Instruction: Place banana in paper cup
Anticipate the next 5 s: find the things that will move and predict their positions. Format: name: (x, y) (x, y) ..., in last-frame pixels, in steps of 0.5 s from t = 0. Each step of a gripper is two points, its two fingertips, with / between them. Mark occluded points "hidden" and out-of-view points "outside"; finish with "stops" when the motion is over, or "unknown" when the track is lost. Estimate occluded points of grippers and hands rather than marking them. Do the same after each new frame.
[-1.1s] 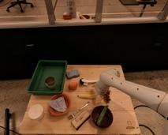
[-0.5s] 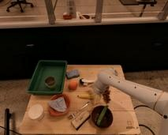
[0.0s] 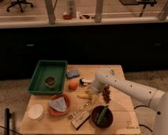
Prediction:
yellow banana: (88, 96) (85, 97) (82, 98) (79, 98) (76, 99) (74, 100) (71, 100) (68, 101) (65, 102) (62, 102) (59, 103)
robot's right gripper: (92, 103)/(88, 91) (89, 99)/(87, 95) (88, 95)/(87, 94) (85, 93)/(85, 92) (79, 92)/(78, 92) (74, 93)/(74, 92) (68, 95)/(67, 94) (64, 96)/(63, 95) (59, 97)/(58, 97) (54, 98)/(53, 98) (49, 100)/(48, 99)

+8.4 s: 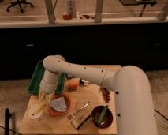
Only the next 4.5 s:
yellow banana: (40, 107) (39, 108) (36, 111) (34, 111) (32, 112) (31, 112) (31, 113) (31, 113) (32, 115) (32, 115)
robot's right gripper: (43, 106)/(42, 105) (41, 107)/(40, 106) (38, 109)/(37, 109) (35, 110)/(34, 110) (34, 109)/(33, 109) (33, 110)/(32, 110) (35, 111)/(28, 111) (42, 112)/(21, 111) (43, 112)/(20, 111) (43, 111)/(20, 110)

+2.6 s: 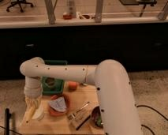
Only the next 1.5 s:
robot's right gripper: (33, 110)/(31, 110) (37, 111)/(27, 111) (43, 112)/(20, 110) (43, 112)/(20, 110)

